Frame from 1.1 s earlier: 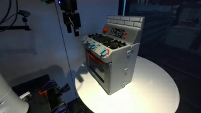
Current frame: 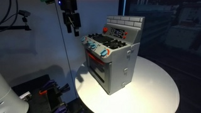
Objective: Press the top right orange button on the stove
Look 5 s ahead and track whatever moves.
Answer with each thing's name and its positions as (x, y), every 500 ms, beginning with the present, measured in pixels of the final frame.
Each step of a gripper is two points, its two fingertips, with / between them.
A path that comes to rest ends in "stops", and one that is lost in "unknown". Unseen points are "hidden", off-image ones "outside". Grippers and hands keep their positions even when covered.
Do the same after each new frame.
black robot gripper: (70, 33)/(77, 36) (77, 31)/(84, 34) (83, 30)/(91, 33) (89, 29)/(97, 33) (94, 30)/(102, 33) (98, 30)/(106, 34) (104, 31)/(112, 35) (113, 31)/(121, 35) (119, 32)/(127, 36) (121, 33)/(129, 37) (123, 34)/(131, 38)

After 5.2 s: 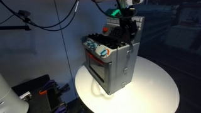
black robot gripper: (124, 34)/(132, 38) (125, 34)/(132, 38) (125, 34)/(133, 39) (125, 34)/(133, 39) (124, 34)/(132, 39) (121, 34)/(129, 38) (117, 33)/(124, 37) (111, 32)/(118, 36) (104, 30)/(111, 33) (99, 28)/(106, 32) (97, 28)/(104, 31)

